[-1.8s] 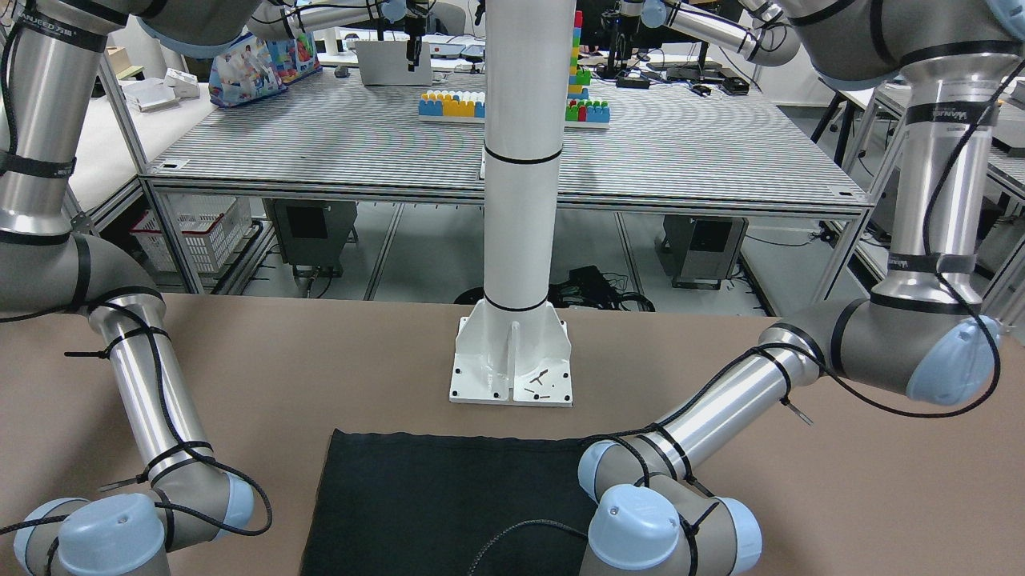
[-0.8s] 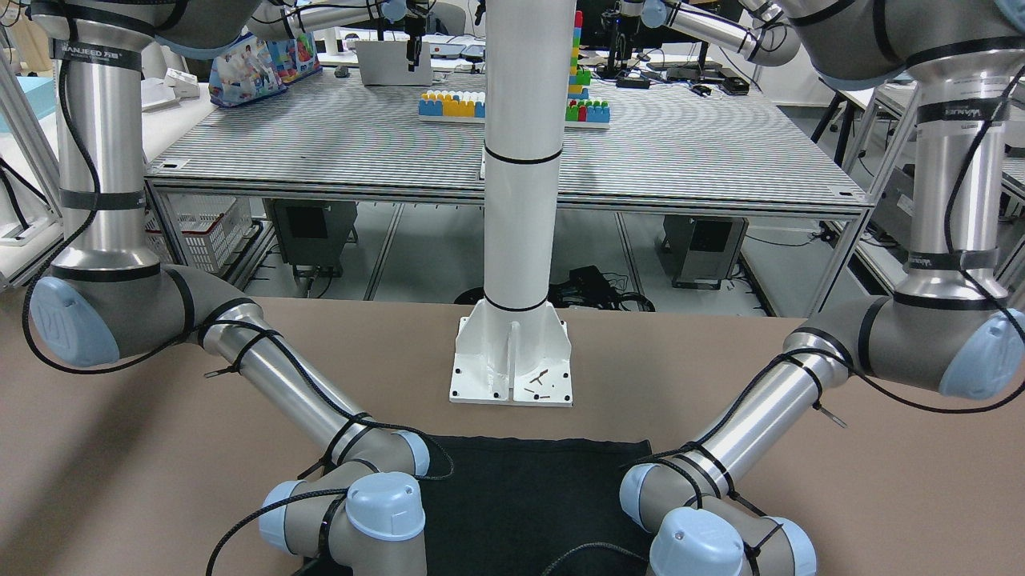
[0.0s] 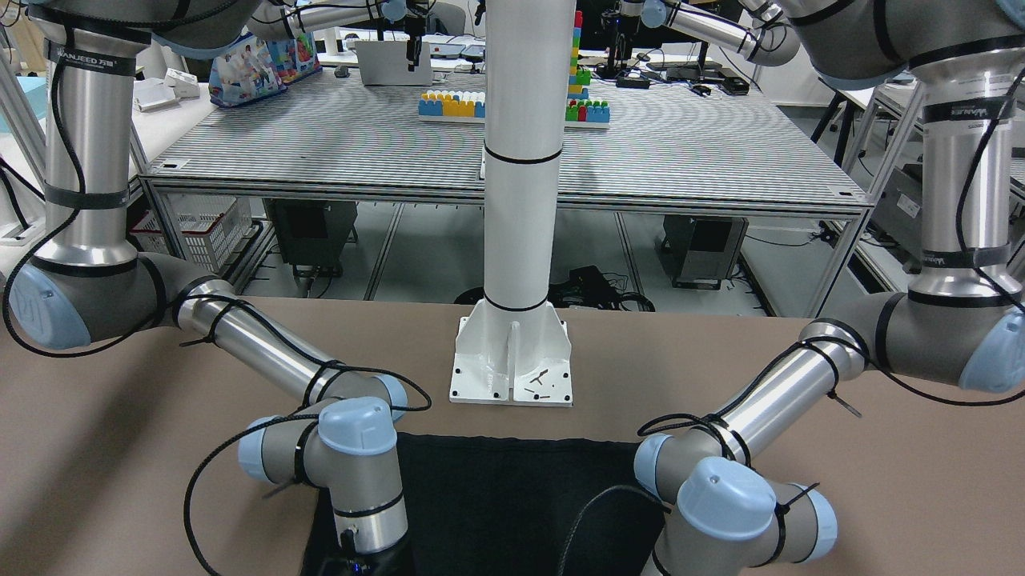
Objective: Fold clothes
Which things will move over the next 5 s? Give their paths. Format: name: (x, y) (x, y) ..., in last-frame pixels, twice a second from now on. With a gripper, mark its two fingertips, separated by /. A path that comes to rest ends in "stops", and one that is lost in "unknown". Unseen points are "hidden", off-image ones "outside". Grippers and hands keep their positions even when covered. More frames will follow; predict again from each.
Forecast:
left gripper: outside (367, 506)/(415, 510) (361, 457)/(401, 461) (351, 443)/(388, 446) (339, 437)/(375, 439) (330, 434)/(365, 436) (322, 434)/(359, 437) (314, 435)/(352, 438) (312, 436)/(347, 439) (319, 437)/(344, 440) (326, 438)/(341, 442)
right gripper: outside (588, 523)/(652, 536) (592, 456)/(645, 469) (602, 441)/(649, 452) (614, 439)/(655, 447) (622, 439)/(656, 445) (628, 441)/(652, 446) (634, 443)/(647, 446) stops

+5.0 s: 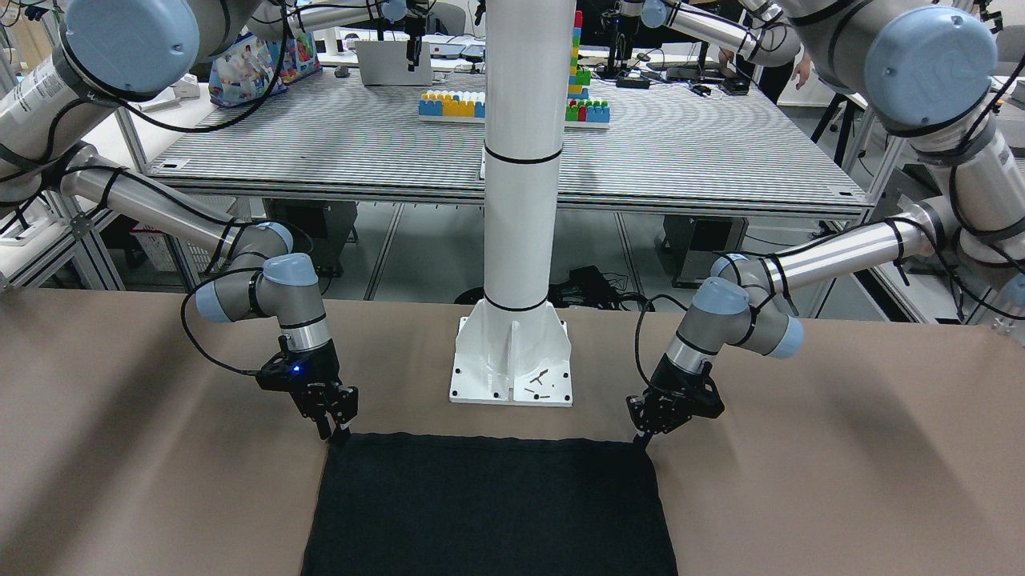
black T-shirt: (490, 509) (490, 508) (490, 507) (491, 503) (497, 485) (503, 467) (505, 468) (502, 489) (500, 510) (499, 519) (498, 529)
left gripper: (327, 438)/(341, 442) (333, 433)/(345, 435) (340, 427)/(349, 428) (348, 417)/(354, 417) (361, 373)/(367, 372) (374, 330)/(379, 327) (370, 332)/(375, 328) (346, 382)/(352, 379) (325, 427)/(331, 424) outside outside
right gripper: (637, 445)/(644, 446) (636, 438)/(642, 439) (634, 430)/(640, 432) (633, 419)/(639, 420) (637, 376)/(642, 379) (642, 334)/(645, 338) (652, 344)/(656, 349) (670, 409)/(675, 415) (685, 469)/(692, 475) outside outside

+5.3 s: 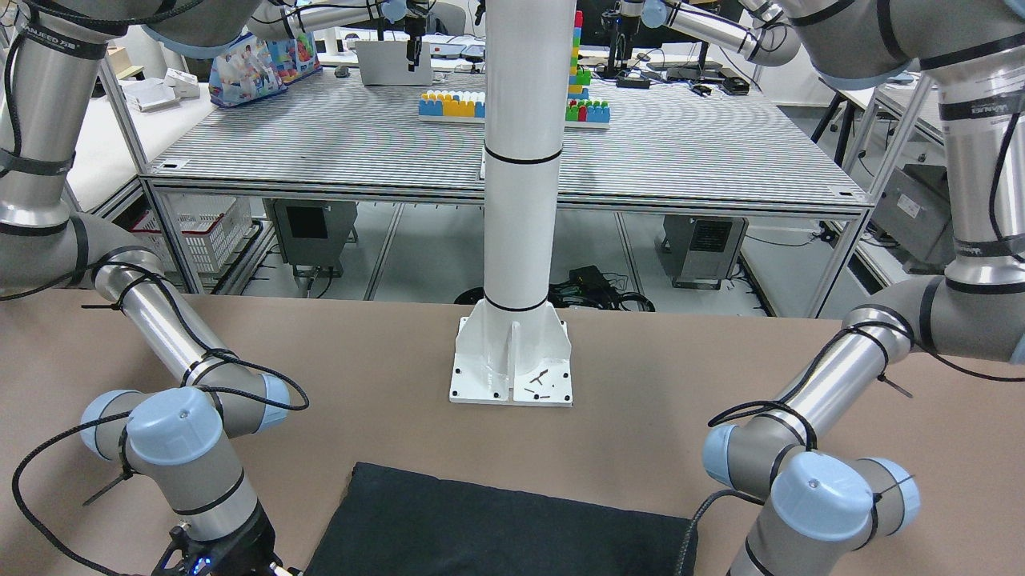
right gripper: outside outside outside (690, 573)/(735, 574) (681, 554)/(714, 563) (671, 532)/(691, 551) (677, 533)/(691, 548) (683, 535)/(693, 546) (687, 536)/(694, 544) outside outside

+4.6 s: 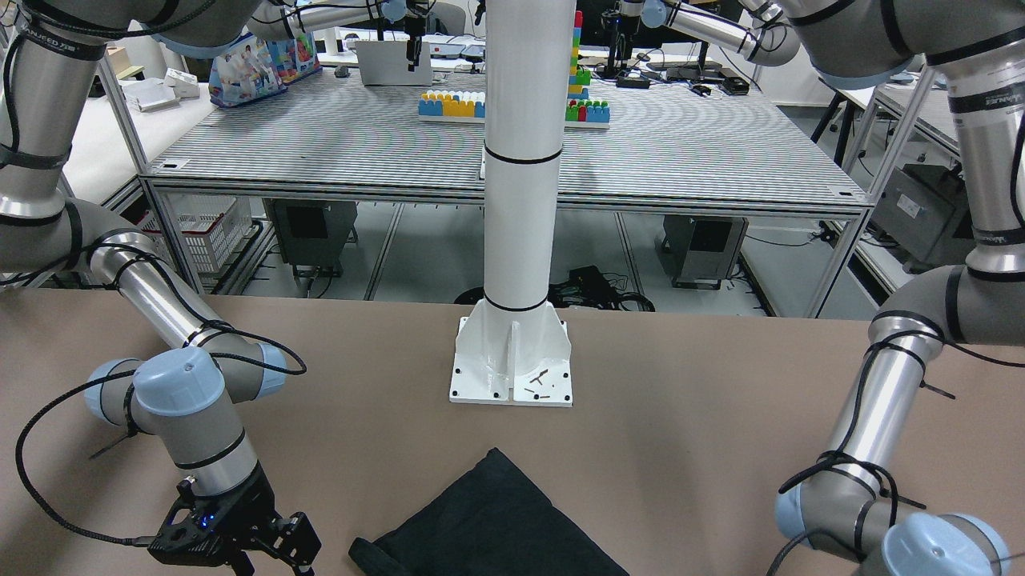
black T-shirt: (490, 536) (503, 541) (517, 546) (525, 549) (525, 549) (525, 549) (523, 545) (520, 540) (515, 535) (508, 530) (500, 526)
left gripper: (247, 574)/(307, 574) (267, 574)/(324, 574) (287, 574)/(340, 574) (314, 574)/(362, 574) (354, 574)/(391, 574) (394, 574)/(421, 574) (411, 557)/(430, 556) (419, 534)/(432, 531) (419, 519)/(432, 514) (401, 520)/(431, 515) (384, 521)/(430, 516)

